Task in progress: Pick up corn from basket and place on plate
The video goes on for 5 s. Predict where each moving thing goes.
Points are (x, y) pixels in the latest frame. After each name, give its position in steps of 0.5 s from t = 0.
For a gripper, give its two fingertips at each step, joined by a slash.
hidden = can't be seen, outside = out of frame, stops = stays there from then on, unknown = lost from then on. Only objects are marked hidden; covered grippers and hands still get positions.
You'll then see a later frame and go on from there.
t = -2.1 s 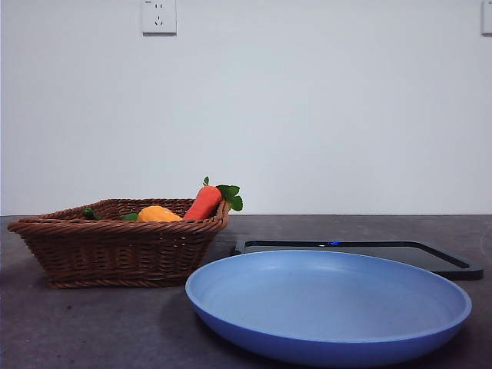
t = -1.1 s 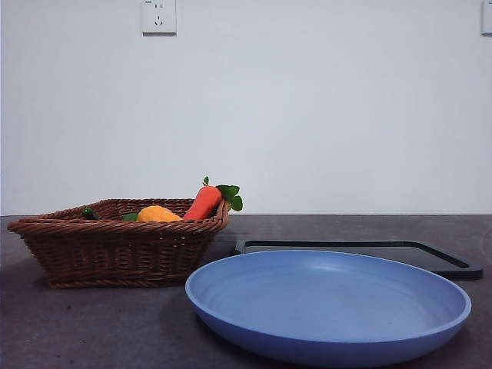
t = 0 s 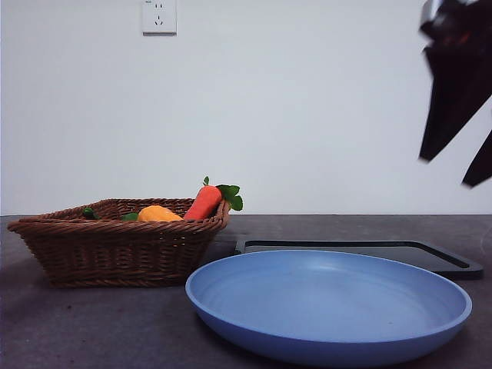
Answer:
blue plate: (328, 305) (328, 305) (335, 301) (364, 193) (392, 78) (409, 50) (410, 53) (384, 84) (319, 158) (297, 176) (298, 175)
orange-yellow corn cob: (160, 221) (160, 221) (160, 221) (160, 221) (160, 221) (161, 221) (164, 207) (178, 141) (223, 84) (260, 159) (260, 157)
left gripper: outside outside outside outside (116, 189)/(171, 178) (137, 230)/(188, 226) (145, 219)/(187, 213) (160, 156)/(199, 141) (205, 102)/(248, 81) (236, 165)/(293, 163) (240, 150)/(294, 142)
right gripper: (424, 160)/(467, 185) (391, 254)/(428, 267) (405, 267)/(419, 270) (451, 160)/(456, 162) (490, 68)/(490, 72) outside outside outside (400, 145)/(406, 147) (380, 166)/(386, 167) (382, 168)/(388, 169)

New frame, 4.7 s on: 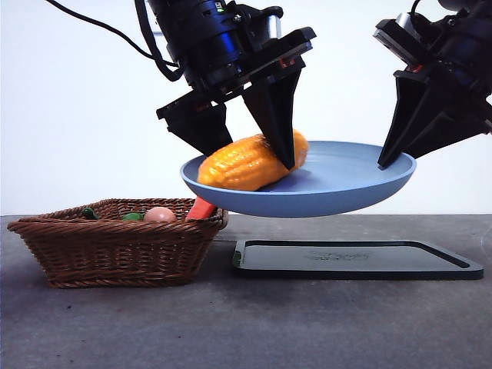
blue plate: (298, 178) (298, 173) (325, 197) (339, 216) (347, 241) stops
orange-yellow corn cob: (253, 161) (264, 155) (274, 183) (300, 210) (312, 234) stops
left gripper: (229, 168)/(291, 169) (245, 142)/(295, 130) (248, 56)/(292, 33) outside outside outside outside outside outside outside outside
right gripper: (381, 167)/(387, 168) (382, 168)/(388, 169) (404, 193)/(410, 195) (407, 213)/(413, 215) (413, 238)/(420, 240) (429, 127)/(451, 141) (442, 38)/(476, 63) outside outside outside outside

